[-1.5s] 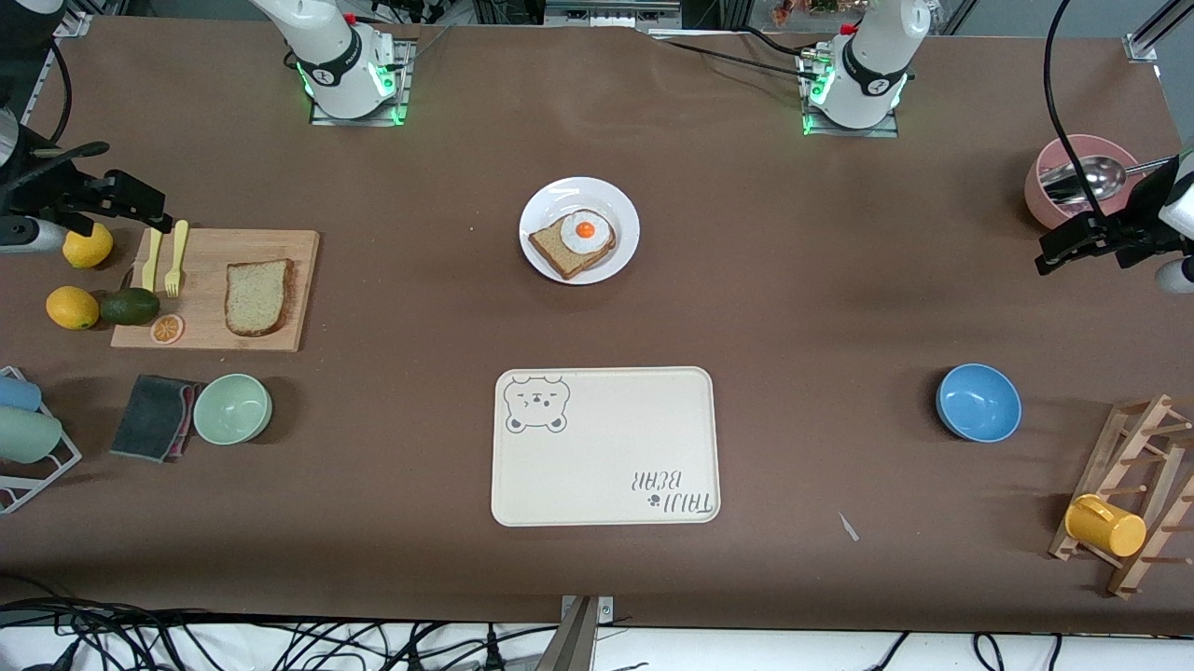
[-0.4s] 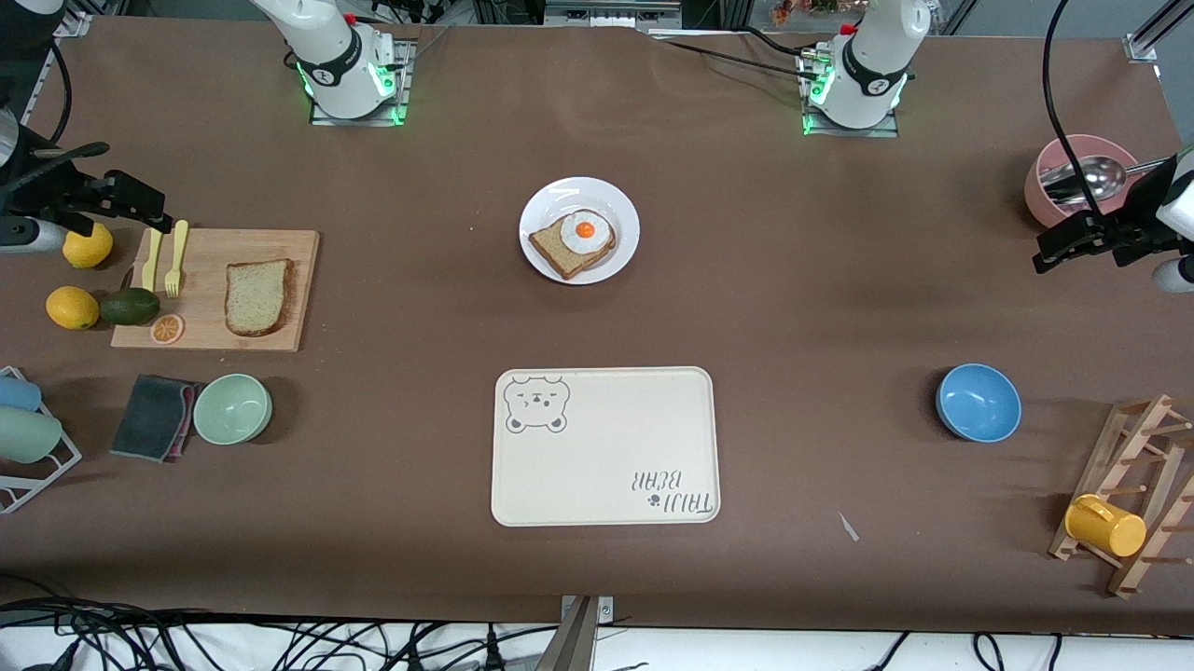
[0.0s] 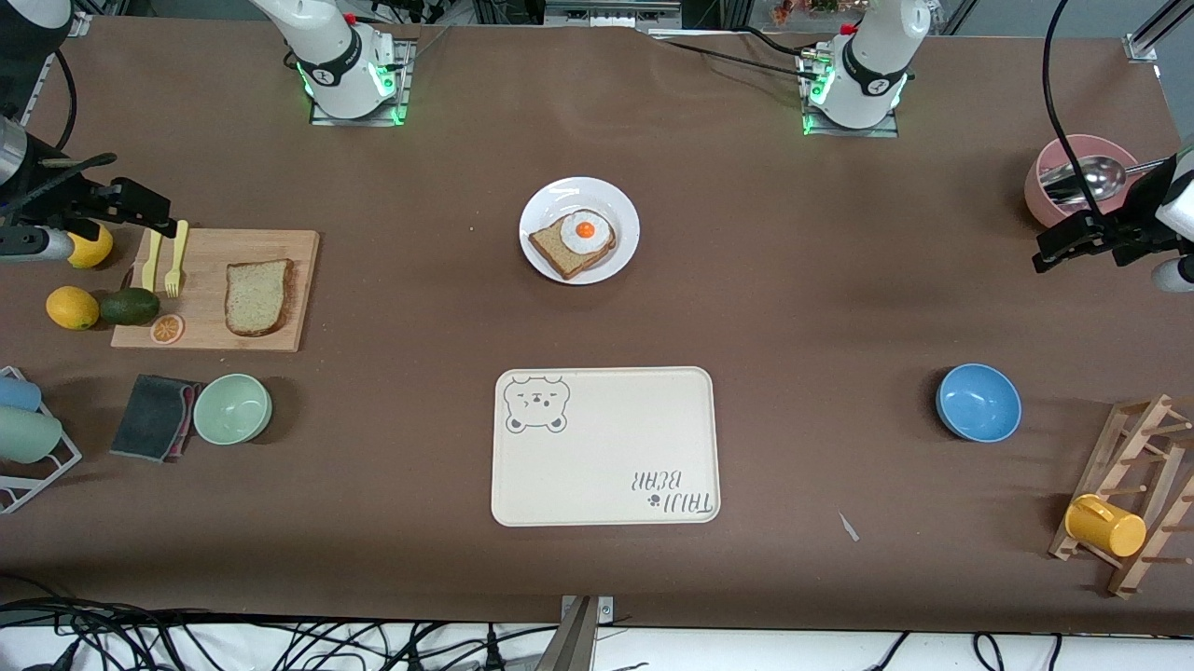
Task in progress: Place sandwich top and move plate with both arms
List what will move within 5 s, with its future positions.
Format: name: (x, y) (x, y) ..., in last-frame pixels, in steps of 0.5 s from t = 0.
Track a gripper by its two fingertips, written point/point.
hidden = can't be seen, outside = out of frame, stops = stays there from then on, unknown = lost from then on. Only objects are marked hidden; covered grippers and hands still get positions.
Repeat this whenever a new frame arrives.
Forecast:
robot's right gripper: (99, 234)/(171, 231) (101, 235)/(173, 233) (104, 237)/(175, 234) (111, 242)/(181, 239) (136, 259)/(202, 253) (174, 284)/(239, 280) (227, 292)/(281, 289) (260, 302)/(307, 298) (264, 302)/(304, 300) (267, 301)/(296, 300) (276, 301)/(280, 300)

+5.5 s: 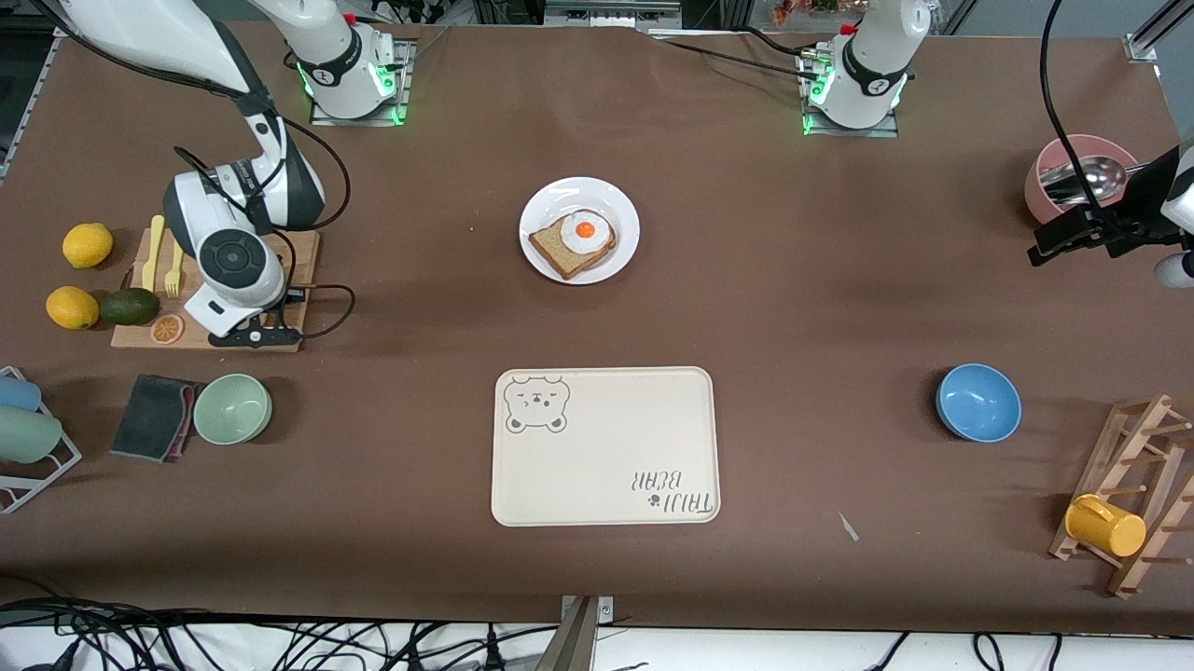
plain bread slice: hidden hidden hidden hidden (536, 222) (554, 224) hidden hidden hidden hidden (562, 224)
robot's left gripper: (1033, 258)/(1106, 251) (1033, 258)/(1106, 251) (1033, 258)/(1105, 251) (1031, 258)/(1103, 250) (1031, 257)/(1102, 249) (1031, 257)/(1102, 249) (1033, 259)/(1105, 251) (1039, 292)/(1111, 282) (1032, 328)/(1103, 316) (981, 331)/(1048, 323) (938, 303)/(998, 295)
robot's right gripper: (263, 302)/(267, 302) (292, 302)/(295, 302) (383, 283)/(386, 284) (484, 240)/(486, 241) (552, 224)/(554, 226) (573, 233)/(575, 234) (574, 232)/(587, 241) (545, 247)/(592, 270) (417, 295)/(478, 306) (283, 328)/(349, 323) (171, 334)/(236, 320)

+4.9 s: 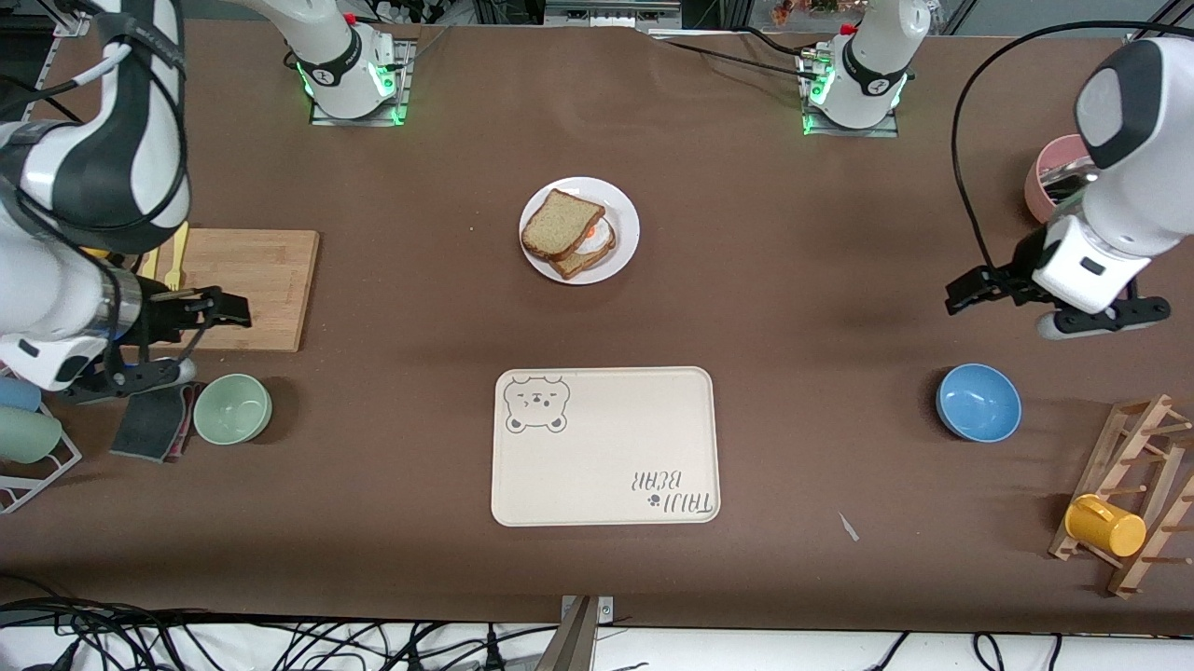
robot's left gripper: (948, 307)/(1009, 299) (881, 292)/(937, 285) (829, 289)/(878, 282) (765, 274)/(807, 268) (717, 265)/(752, 265) (674, 243)/(702, 250) (655, 229)/(679, 242) (637, 213)/(659, 228) (621, 205)/(641, 218) (613, 211)/(633, 223) (614, 219)/(625, 225)
robot's right gripper: (178, 333)/(243, 320) (174, 333)/(238, 317) (172, 291)/(237, 277) (91, 237)/(164, 227) (102, 226)/(174, 218) stops

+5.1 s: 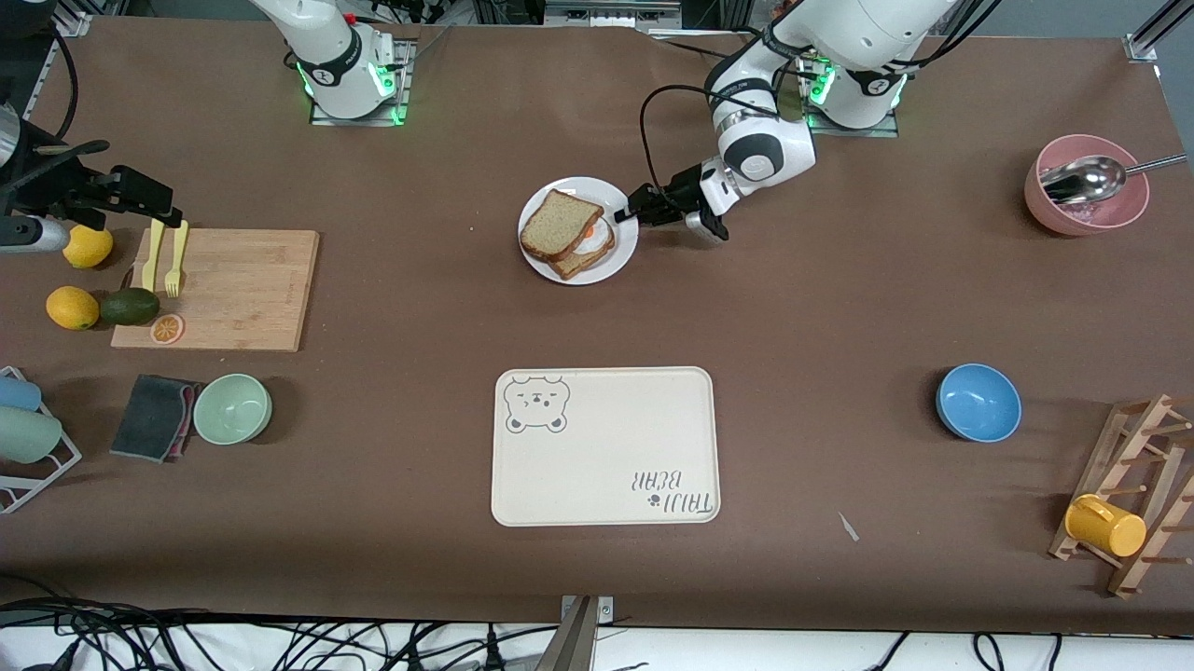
plain bread slice: (562, 224) (562, 224) (560, 224) (560, 225) (565, 250) (565, 292) (580, 365) (595, 422) (600, 442) stops
white round plate: (578, 229) (578, 231) (577, 231) (576, 233) (583, 254) (584, 292) (598, 360) (612, 413) (618, 433) stops
bread slice with fried egg: (573, 244) (573, 244) (571, 246) (571, 248) (579, 269) (583, 309) (601, 378) (616, 430) (620, 450) stops
robot's left gripper: (615, 219)/(625, 225) (623, 226)/(628, 229) (622, 227)/(623, 228) (622, 228)/(623, 229) (628, 245)/(629, 246) (630, 279)/(631, 279) (639, 334)/(640, 335) (659, 394)/(660, 394) (657, 403)/(658, 403) (661, 411)/(671, 408) (671, 407)/(685, 401)

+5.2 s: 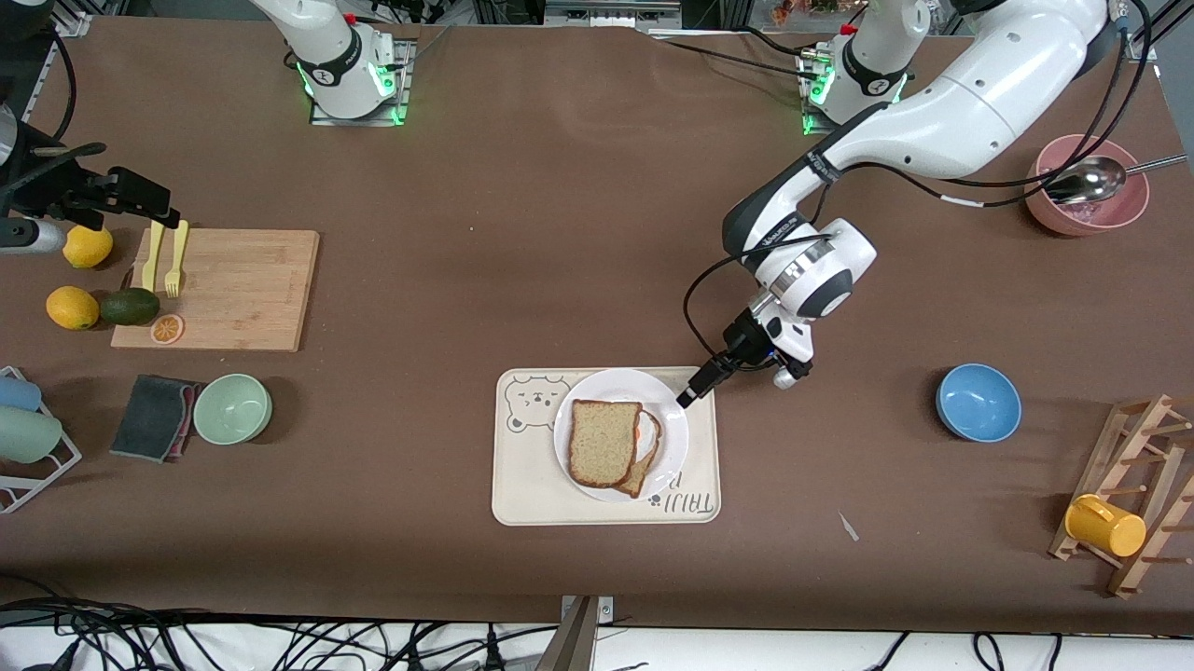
robot's left gripper: (679, 405)/(694, 396) (700, 409)/(719, 396) (731, 421)/(752, 407) (765, 444)/(788, 429) (834, 477)/(856, 464) (888, 469)/(917, 459) (940, 419)/(988, 409) (997, 362)/(1059, 351) (1058, 299)/(1133, 284) (1072, 284)/(1148, 269) (1075, 285)/(1152, 269)

